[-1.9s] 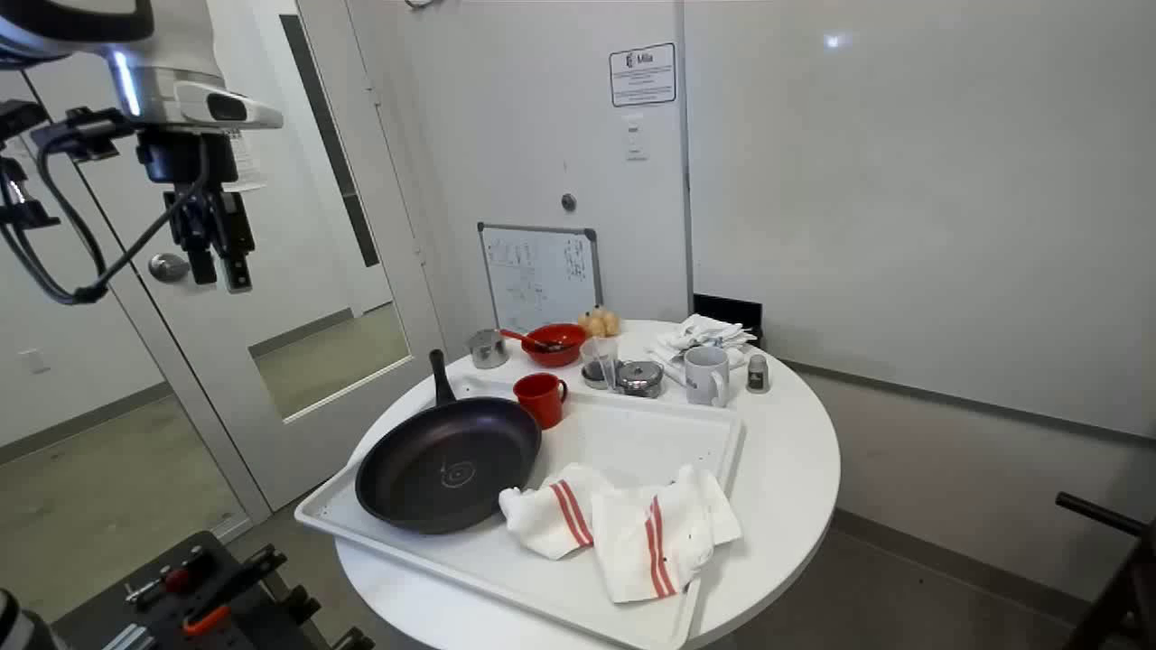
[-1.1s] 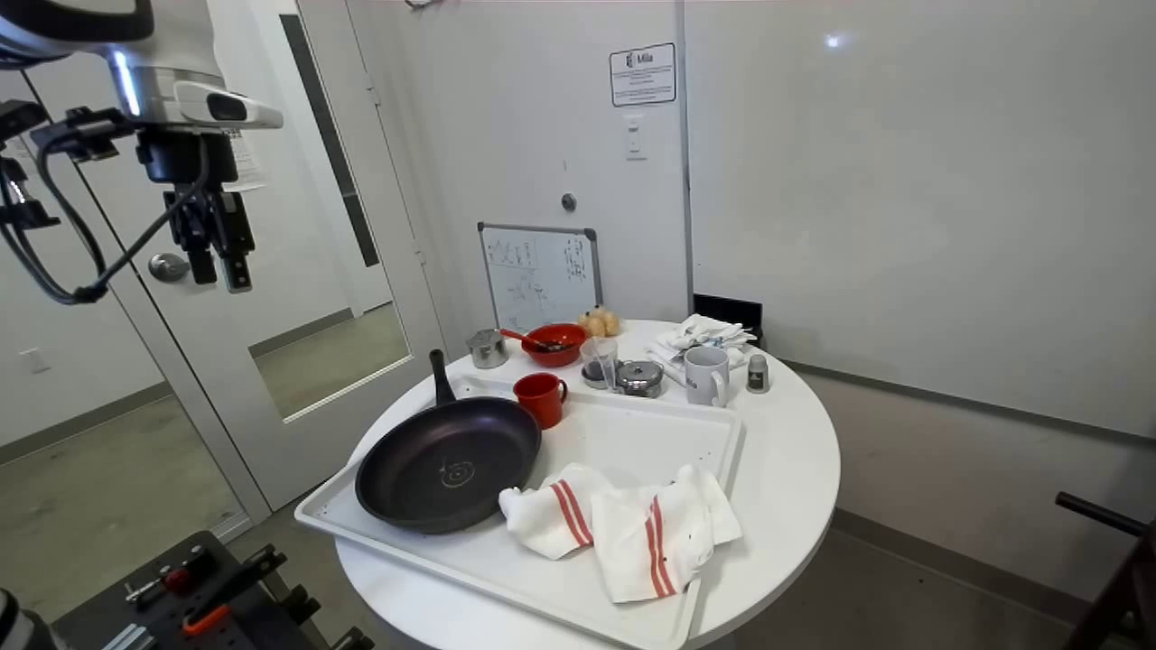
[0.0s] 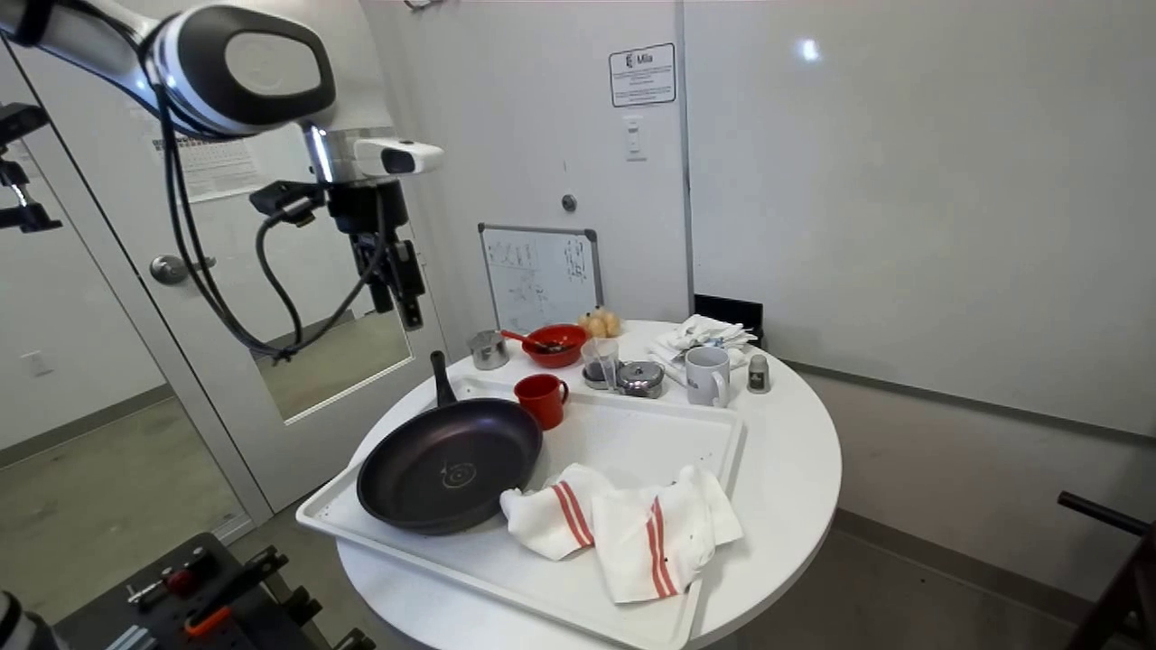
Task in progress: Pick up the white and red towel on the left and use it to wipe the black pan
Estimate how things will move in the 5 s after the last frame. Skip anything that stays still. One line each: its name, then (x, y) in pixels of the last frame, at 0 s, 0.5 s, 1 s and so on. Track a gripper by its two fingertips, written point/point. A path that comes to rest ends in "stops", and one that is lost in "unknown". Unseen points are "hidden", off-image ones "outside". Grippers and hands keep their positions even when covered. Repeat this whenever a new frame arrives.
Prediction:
gripper: (413, 327)/(386, 312) (494, 358)/(472, 329) (530, 407)/(509, 375) (533, 420)/(512, 387) (533, 420)/(512, 387) (555, 467)/(538, 431) (577, 506)/(561, 468) (574, 522)/(562, 482) (557, 522)/(547, 482) (545, 546)/(537, 503) (555, 542)/(549, 511)

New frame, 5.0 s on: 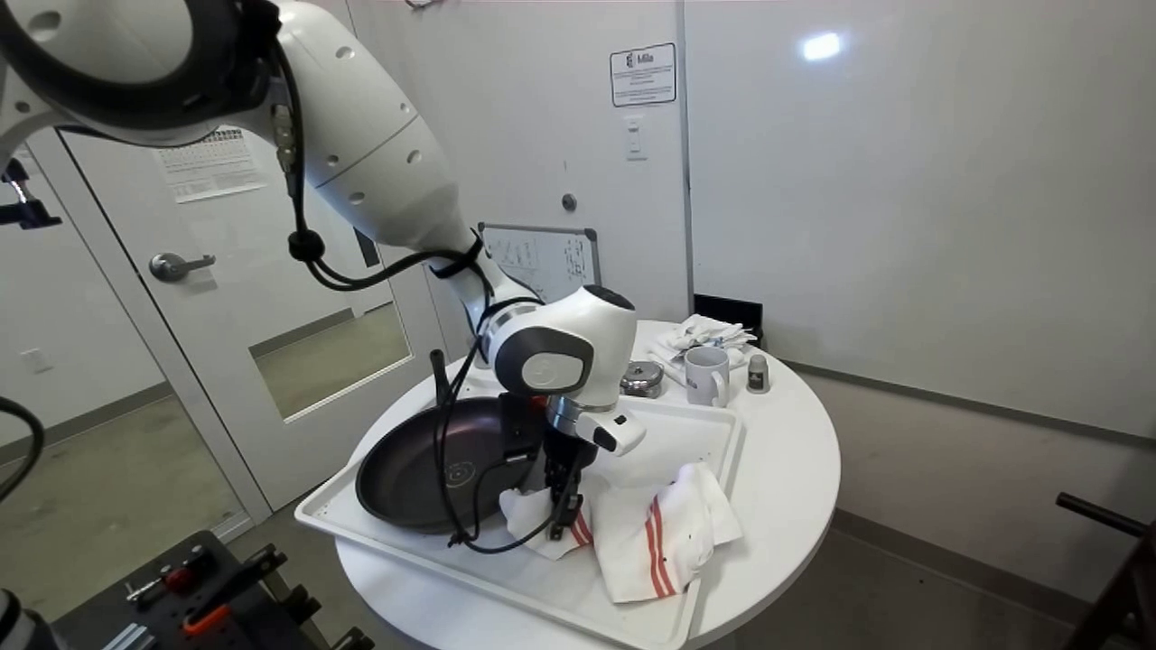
small white towel with red stripes: (556, 513) (564, 489) (572, 466) (577, 441) (532, 391) (513, 386) (525, 414) (528, 426) (504, 432) (470, 437) (447, 467)
gripper: (555, 542)/(549, 511) (559, 530)/(557, 522) (575, 514)/(574, 507) (568, 460)/(565, 453) (535, 398)/(531, 394) (512, 394)/(508, 391) (523, 424)/(518, 422) (529, 440)/(525, 439) (508, 434)/(504, 432) (467, 441)/(462, 439) (441, 472)/(436, 469)

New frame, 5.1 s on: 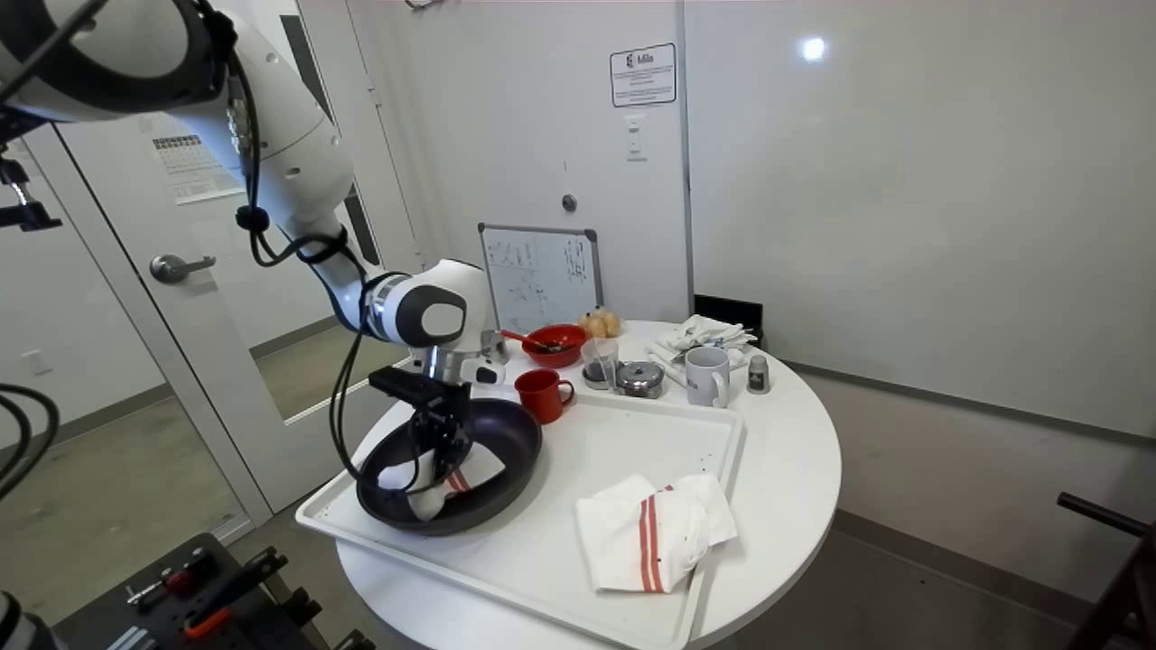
small white towel with red stripes: (443, 478) (470, 484) (477, 476) (463, 465) (450, 454) (470, 453) (477, 453) (475, 453) (452, 446) (446, 449) (475, 465)
gripper: (438, 484)/(433, 481) (473, 505)/(468, 502) (486, 495)/(481, 492) (462, 472)/(457, 470) (449, 462)/(444, 460) (480, 468)/(475, 466) (484, 463)/(479, 462) (481, 463)/(476, 462) (448, 458)/(443, 457) (447, 461)/(441, 460) (478, 476)/(473, 474)

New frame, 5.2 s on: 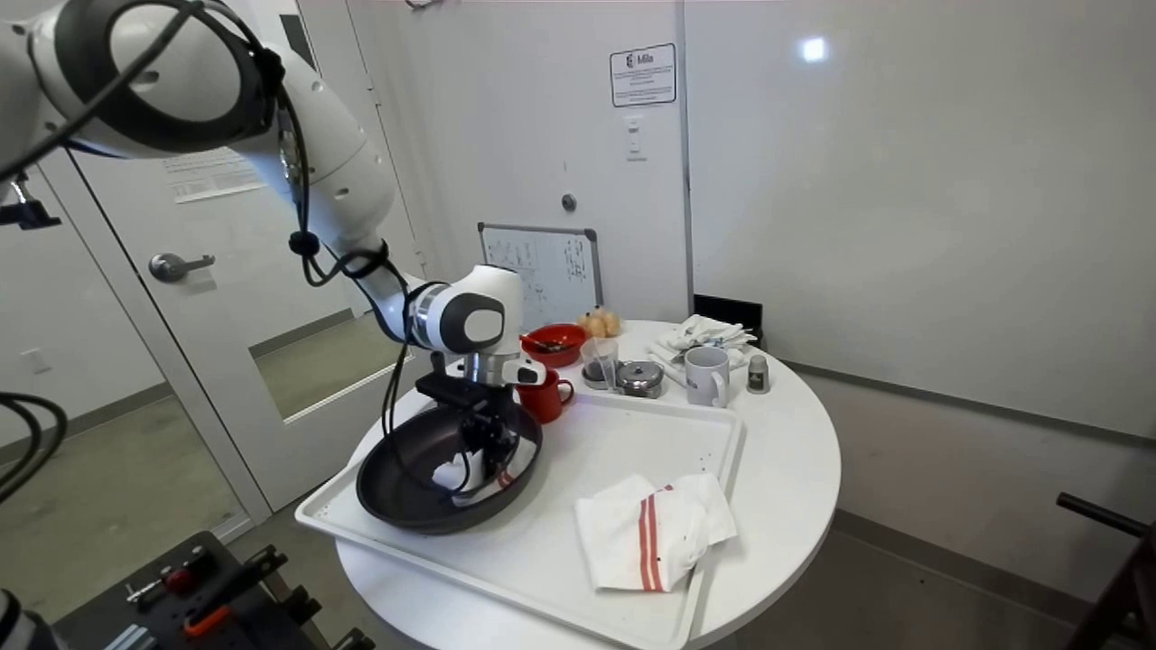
small white towel with red stripes: (486, 471) (490, 480) (466, 480) (420, 483) (426, 493) (444, 500) (467, 495) (489, 480) (500, 464) (492, 447) (470, 440)
gripper: (488, 484)/(483, 481) (500, 502)/(495, 498) (465, 497)/(459, 495) (421, 495)/(414, 494) (429, 510)/(423, 509) (444, 528)/(437, 526) (471, 522)/(466, 522) (495, 506)/(491, 506) (508, 485)/(504, 485) (499, 464)/(494, 464) (481, 455)/(476, 454)

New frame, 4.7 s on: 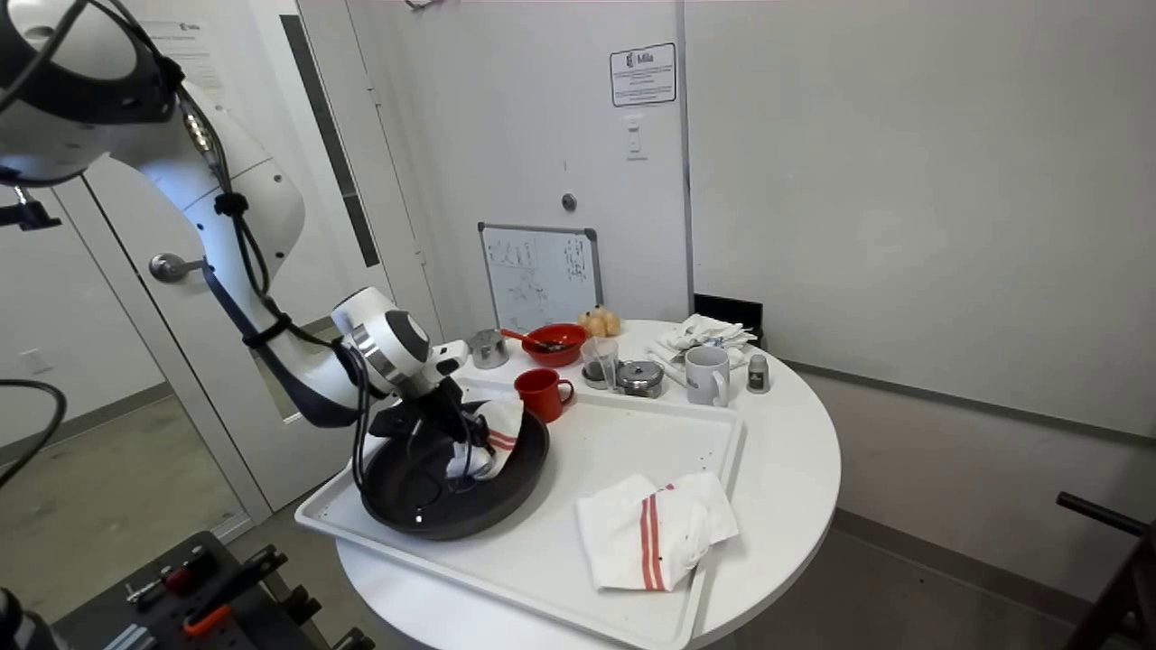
small white towel with red stripes: (486, 439) (457, 440) (430, 464) (443, 457) (470, 459) (494, 488) (509, 491) (533, 502) (560, 522) stops
gripper: (491, 457)/(487, 457) (463, 457)/(458, 457) (429, 483)/(423, 481) (445, 471)/(439, 470) (471, 472)/(465, 470) (494, 518)/(490, 513) (497, 524)/(494, 517) (526, 520)/(522, 513) (552, 541)/(549, 534) (559, 546)/(545, 518) (554, 541)/(532, 497)

